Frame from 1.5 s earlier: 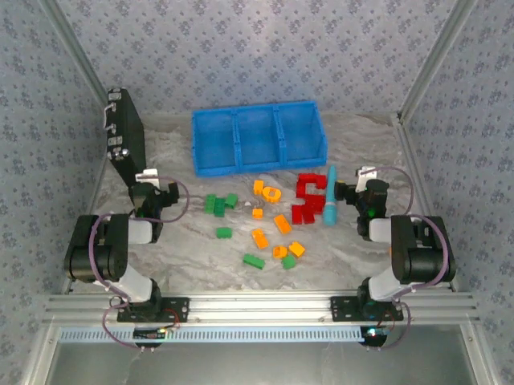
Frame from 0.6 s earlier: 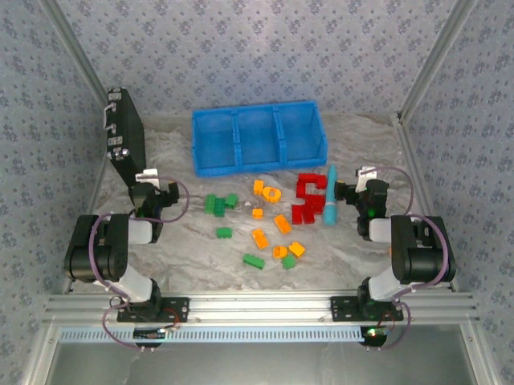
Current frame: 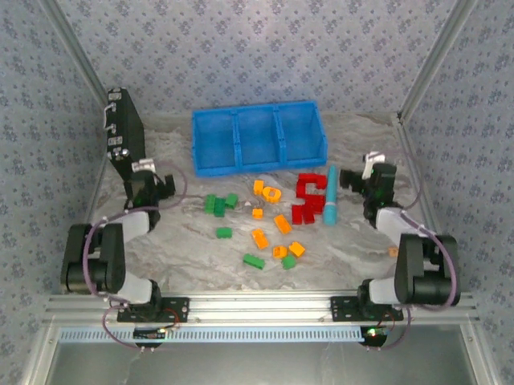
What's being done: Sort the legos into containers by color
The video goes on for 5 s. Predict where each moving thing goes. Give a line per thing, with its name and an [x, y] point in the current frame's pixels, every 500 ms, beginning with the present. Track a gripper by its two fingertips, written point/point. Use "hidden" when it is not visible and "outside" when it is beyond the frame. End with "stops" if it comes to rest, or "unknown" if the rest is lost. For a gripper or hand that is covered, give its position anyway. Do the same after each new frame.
robot's left gripper: [137, 182]/[165, 177] [118, 128]/[154, 124] [148, 161]/[180, 163] [166, 170]/[196, 174] [176, 168]/[206, 175] [176, 170]/[206, 176] [174, 169]/[205, 176] stops
robot's right gripper: [347, 171]/[375, 172] [316, 156]/[341, 158] [298, 170]/[319, 170] [310, 175]/[327, 175] [313, 177]/[327, 178] [315, 177]/[326, 177] [314, 177]/[328, 178] [314, 179]/[327, 179] [317, 183]/[330, 184] [320, 182]/[329, 183] [318, 175]/[330, 176]

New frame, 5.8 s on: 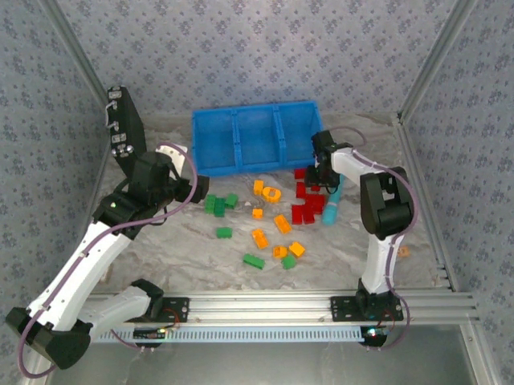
short red lego brick: [316, 185] hidden hidden [304, 149] [304, 149] hidden hidden hidden hidden hidden hidden
robot's left gripper: [170, 171]/[203, 178] [172, 171]/[204, 179] [172, 142]/[206, 153] [188, 147]/[220, 165] [188, 149]/[220, 166] [186, 151]/[218, 169] [183, 153]/[215, 171] [185, 154]/[216, 173] stops
robot's right gripper: [311, 184]/[325, 185] [314, 183]/[322, 183] [310, 133]/[319, 133] [294, 142]/[308, 141] [296, 163]/[321, 161] [294, 177]/[320, 177] [293, 176]/[318, 176] [298, 174]/[314, 174] [298, 170]/[314, 170] [292, 141]/[308, 140] [292, 139]/[313, 138]

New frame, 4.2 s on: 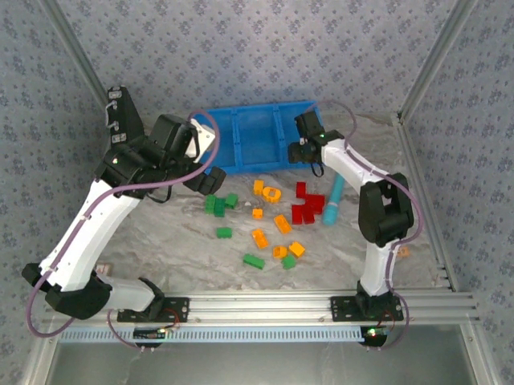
long red lego brick: [301, 189] [301, 189] [301, 189] [301, 190] [303, 192] [303, 175] [303, 159] [301, 152] [296, 154] stops
robot's left gripper: [187, 156]/[218, 175] [187, 156]/[218, 174] [187, 155]/[218, 173] [194, 154]/[224, 173] [198, 153]/[227, 172] [197, 154]/[227, 173] [194, 153]/[224, 172] [190, 153]/[220, 170] stops
robot's right gripper: [296, 156]/[312, 155] [292, 139]/[310, 138] [294, 147]/[315, 146] [293, 180]/[313, 181] [288, 187]/[308, 189] [296, 190]/[305, 191] [299, 172]/[306, 173] [299, 143]/[308, 144] [299, 148]/[315, 149] [308, 181]/[325, 182] [302, 188]/[324, 191]

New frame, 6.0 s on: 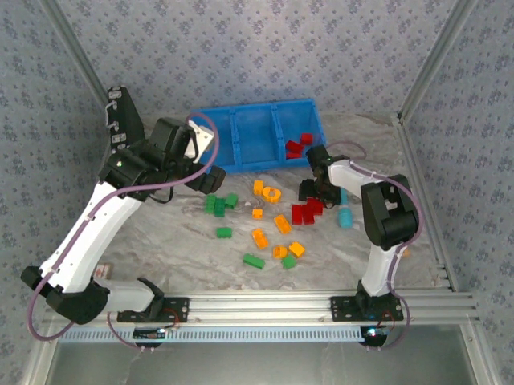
long red lego brick: [315, 202] [313, 186] [309, 161] [306, 146] stops
robot's left gripper: [187, 157]/[218, 174] [187, 158]/[217, 174] [184, 157]/[215, 173] [179, 156]/[211, 171] stops
robot's right gripper: [306, 199]/[329, 202] [309, 195]/[325, 197] [303, 153]/[319, 155] [296, 139]/[312, 142] [296, 144]/[315, 146] [304, 176]/[321, 179] [311, 201]/[325, 204] [313, 205]/[326, 207] [317, 207]/[327, 209] [319, 202]/[326, 204] [307, 150]/[314, 151]

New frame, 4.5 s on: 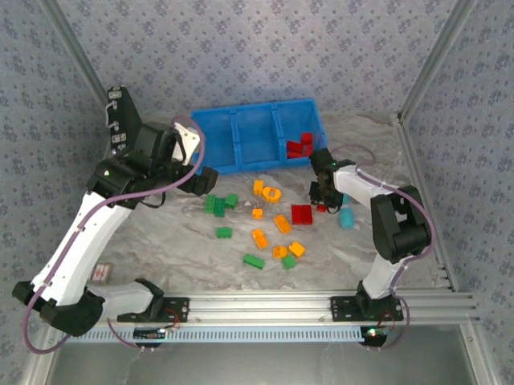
small red lego brick: [321, 207] hidden [302, 146] [302, 145] [302, 145] [302, 145] [302, 145] [302, 145] [302, 145] [302, 145] hidden
long red lego brick: [307, 214] [307, 214] [307, 214] [307, 214] [307, 214] [309, 214] [312, 208] [308, 171] [302, 145] [294, 145] [290, 143]
robot's right gripper: [319, 202]/[326, 203] [306, 150]/[314, 151] [298, 145]/[311, 146] [302, 183]/[321, 184] [301, 206]/[321, 207] [304, 212]/[317, 213] [311, 212]/[319, 213] [305, 150]/[313, 151] [296, 135]/[304, 136] [293, 139]/[306, 140] [287, 191]/[305, 191]

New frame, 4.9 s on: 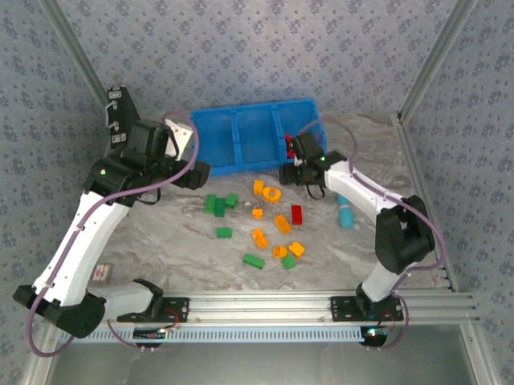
long red lego brick: [296, 214] [299, 212] [301, 209] [303, 190] [304, 147] stops
robot's left gripper: [171, 156]/[203, 168] [176, 155]/[207, 167] [176, 155]/[207, 167] [173, 155]/[206, 166] [170, 159]/[203, 169] [186, 178]/[216, 179] [227, 196]/[252, 185] [253, 194]/[272, 181] [264, 202]/[280, 185] [266, 202]/[279, 188] [266, 202]/[277, 190]
robot's right gripper: [286, 176]/[303, 176] [289, 210]/[309, 211] [295, 211]/[304, 212] [303, 180]/[311, 181] [299, 140]/[306, 141] [296, 131]/[306, 131] [300, 133]/[314, 133] [313, 132]/[333, 130] [319, 141]/[339, 139] [325, 147]/[347, 145] [323, 157]/[345, 155]

